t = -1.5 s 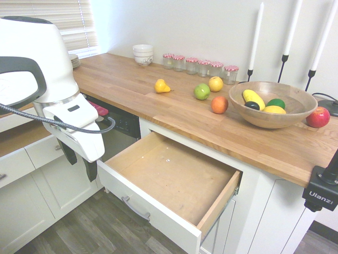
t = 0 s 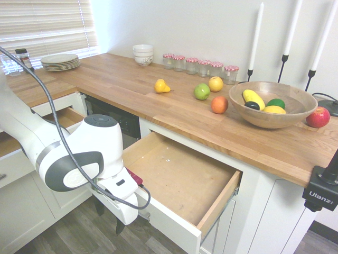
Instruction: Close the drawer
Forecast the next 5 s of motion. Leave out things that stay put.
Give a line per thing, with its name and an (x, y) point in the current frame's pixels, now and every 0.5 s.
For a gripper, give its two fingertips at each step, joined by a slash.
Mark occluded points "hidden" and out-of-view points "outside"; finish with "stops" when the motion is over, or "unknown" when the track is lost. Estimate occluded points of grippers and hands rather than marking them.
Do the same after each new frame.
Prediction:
white-fronted wooden drawer: (169, 186) (169, 186) (169, 186) (169, 186) (169, 186) (170, 186) (170, 185) (175, 182) (181, 178) (185, 174) (189, 169)
gripper: (121, 232)/(104, 216) (133, 231)/(116, 218) (138, 228)/(121, 215) (139, 226)/(122, 214) (135, 224)/(126, 217) (133, 221)/(129, 219) (132, 218)/(132, 218) (143, 211)/(143, 211) (155, 197)/(155, 197) (163, 192)/(163, 192) (171, 184)/(171, 184)

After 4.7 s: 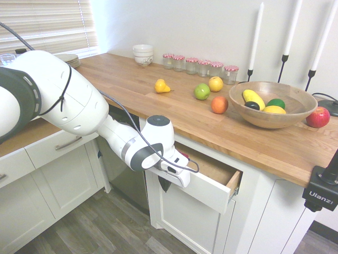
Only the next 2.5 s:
white-fronted wooden drawer: (186, 172) (190, 168) (192, 167) stops
gripper: (166, 189)/(166, 189) (173, 182)/(173, 182) (178, 176)/(178, 176) (179, 178)/(179, 178) (171, 182)/(171, 182) (154, 185)/(154, 185)

